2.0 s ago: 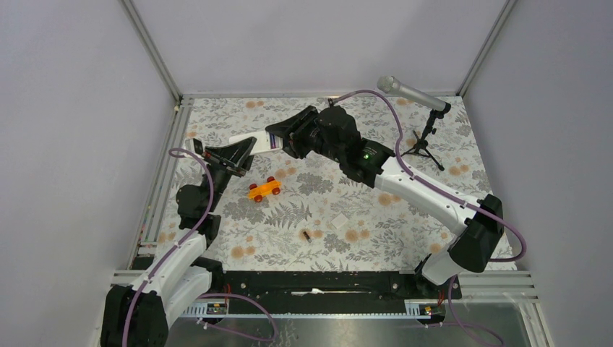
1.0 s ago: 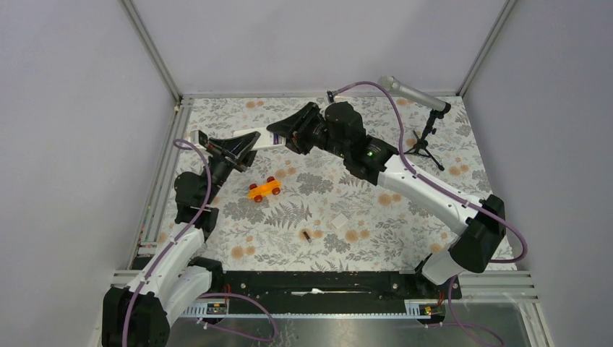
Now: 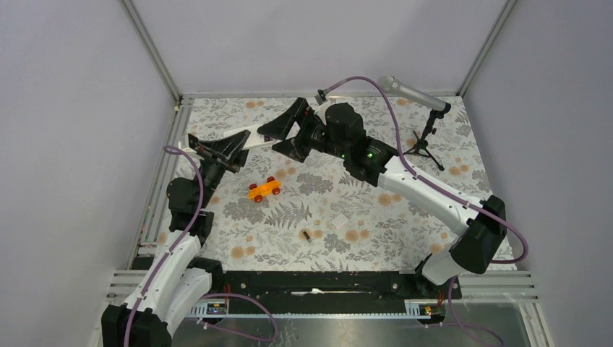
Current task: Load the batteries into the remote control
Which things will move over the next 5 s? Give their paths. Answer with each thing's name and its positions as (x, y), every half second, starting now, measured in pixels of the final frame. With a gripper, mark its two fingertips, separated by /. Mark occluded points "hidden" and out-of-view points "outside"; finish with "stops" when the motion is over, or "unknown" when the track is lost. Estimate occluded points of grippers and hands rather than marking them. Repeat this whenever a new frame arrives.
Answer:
white remote control: (250, 137) (253, 139) (255, 140) (255, 140) (254, 144) (242, 156) (226, 168) (222, 168) (218, 170) (227, 169) (257, 174)
small dark battery: (267, 137) (270, 139) (271, 140) (271, 140) (271, 146) (259, 158) (243, 170) (238, 170) (235, 171) (243, 170) (272, 178)
small dark battery: (306, 235) (306, 235) (306, 235) (306, 235) (306, 235) (306, 235) (306, 235) (306, 235) hidden hidden (323, 195)
robot's left gripper: (251, 132)/(248, 130) (253, 135)/(251, 133) (255, 136)/(253, 134) (255, 135)/(253, 133) (257, 138)/(256, 137) (238, 152)/(240, 151) (226, 165)/(229, 162) (224, 164)/(226, 162) (220, 168)/(223, 165) (221, 167)/(224, 165) (257, 172)/(259, 170)
robot's right gripper: (259, 130)/(272, 145) (266, 128)/(274, 136) (272, 132)/(274, 133) (268, 129)/(280, 138) (275, 134)/(290, 141) (306, 188)/(324, 185) (309, 234)/(319, 228) (306, 238)/(314, 233) (310, 234)/(313, 231) (314, 234)/(315, 233) (320, 197)/(322, 197)

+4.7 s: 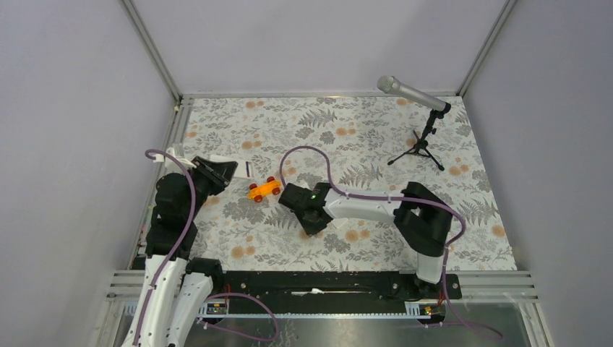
white remote control: (231, 168) (264, 175) (276, 174) (275, 173) (275, 175) (275, 176) (275, 177) (278, 177) (284, 180) (279, 183) (280, 184)
small dark battery: (247, 170) (280, 179) (291, 176) (290, 176) (290, 178) (290, 179) (290, 180) (292, 182) (298, 185) hidden hidden
small dark battery: hidden (317, 193) (300, 187) (295, 185) (294, 184) (294, 182) (293, 181) (296, 183) (302, 186) hidden hidden
robot's left gripper: (233, 164)/(235, 162) (271, 170)/(272, 168) (277, 170)/(278, 168) (276, 170)/(277, 169) (276, 172)/(277, 170) (276, 173)/(276, 172) (276, 174)/(276, 172) (279, 175)/(279, 172) (286, 175)/(286, 172) stops
robot's right gripper: (314, 231)/(315, 231) (312, 182)/(313, 182) (300, 186)/(301, 186) (296, 185)/(297, 185) (295, 186)/(296, 186) (294, 185)/(296, 186) (292, 184)/(297, 186) (289, 176)/(310, 183) (297, 178)/(318, 178) (297, 186)/(315, 181) (297, 190)/(314, 183)

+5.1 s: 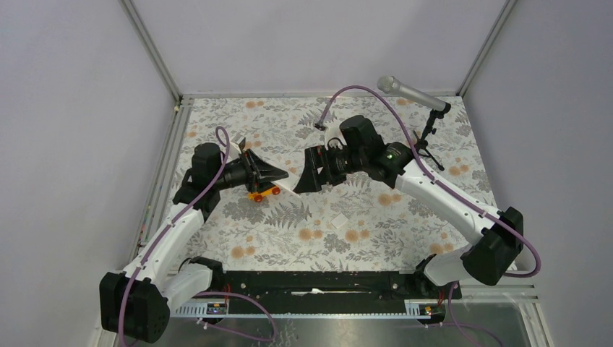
white remote control: (280, 184) (280, 184) (280, 184) (282, 185) (282, 186) (282, 186) (282, 186) (282, 186) (282, 184) (281, 180) (275, 172)
robot's right gripper: (297, 189)/(314, 183) (296, 188)/(314, 182) (296, 197)/(309, 187) (295, 199)/(305, 189) (296, 196)/(303, 191) (294, 198)/(302, 193) (293, 195)/(300, 192) (294, 196)/(301, 192) (296, 197)/(302, 193) (296, 196)/(302, 192) (299, 185)/(310, 181)

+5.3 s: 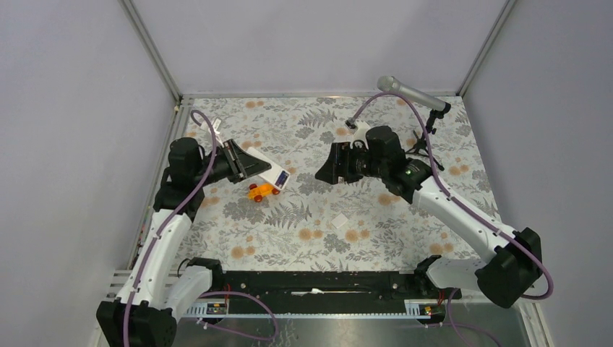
white remote control: (268, 168) (257, 168) (258, 169) (259, 172) (259, 173) (265, 179) (283, 193) (298, 197) stops
small dark battery: (281, 178) (270, 176) (271, 177) (272, 181) (272, 182) (277, 188) (294, 201) (308, 204) hidden hidden hidden
small dark battery: (284, 180) (273, 178) (274, 179) (275, 183) (275, 184) (279, 190) (296, 203) (310, 206) hidden hidden hidden
robot's left gripper: (268, 165)/(269, 164) (256, 165)/(259, 164) (258, 166)/(260, 165) (259, 170)/(261, 169) (259, 171)/(261, 169) (261, 175)/(263, 174) (284, 188)/(286, 187) (301, 191)/(303, 190) stops
robot's right gripper: (317, 175)/(333, 172) (333, 225)/(352, 213) (333, 228)/(351, 214) (335, 225)/(346, 217) (335, 227)/(347, 217) (336, 226)/(346, 217) (322, 215)/(331, 204) (315, 220)/(321, 206) (314, 214)/(321, 200) stops

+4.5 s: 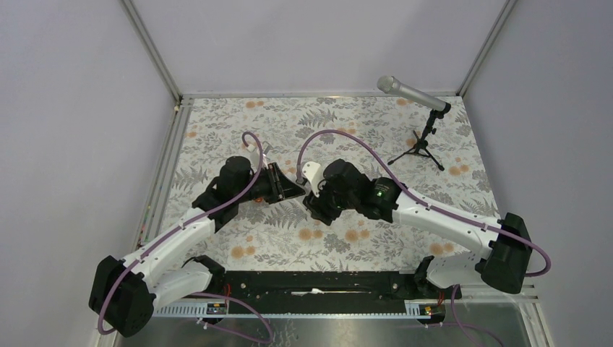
white remote control: (300, 199) (298, 198) (296, 197) (295, 196) (296, 195) (296, 193) (295, 191) (291, 178) (289, 171) (288, 164) (286, 157)
white battery cover: hidden hidden hidden hidden hidden hidden (306, 204) (305, 189) (304, 180) (303, 172) (302, 164)
robot's left gripper: (302, 192)/(304, 191) (301, 194)/(303, 193) (300, 193)/(302, 192) (300, 194)/(302, 194) (303, 194)/(305, 193) (304, 193)/(306, 192) (305, 191)/(307, 190) (296, 180)/(298, 178) (292, 168)/(292, 166) (291, 161)/(291, 158) (290, 155)/(289, 152)
robot's right gripper: (313, 215)/(320, 201) (310, 216)/(318, 203) (309, 214)/(317, 201) (308, 214)/(317, 203) (310, 215)/(318, 203) (309, 213)/(320, 201) (298, 207)/(313, 190) (295, 187)/(317, 170) (308, 171)/(330, 176) (301, 165)/(310, 170) (302, 160)/(306, 163)

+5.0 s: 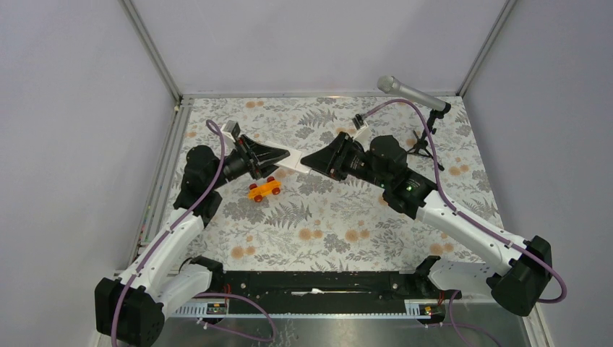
white remote control: (286, 157) (286, 151) (287, 148) (288, 155) (290, 170) (289, 177) (296, 178) (313, 173) hidden hidden hidden
white battery cover: (302, 164) (301, 156) (302, 153) (302, 164) (302, 183) (299, 192) (300, 196) hidden hidden hidden hidden
robot's left gripper: (290, 155)/(289, 152) (289, 149)/(288, 146) (291, 145)/(290, 142) (288, 151)/(288, 149) (289, 166)/(290, 166) (293, 176)/(293, 176) (292, 175)/(292, 178) (249, 176)/(269, 168) (240, 186)/(262, 177) (239, 191)/(262, 183) (227, 185)/(252, 176)
robot's right gripper: (302, 160)/(306, 163) (299, 153)/(302, 156) (293, 146)/(297, 149) (297, 153)/(310, 158) (304, 183)/(309, 174) (293, 194)/(295, 189) (292, 192)/(293, 190) (335, 186)/(339, 185) (369, 196)/(373, 194) (365, 201)/(370, 198) (346, 192)/(365, 188)

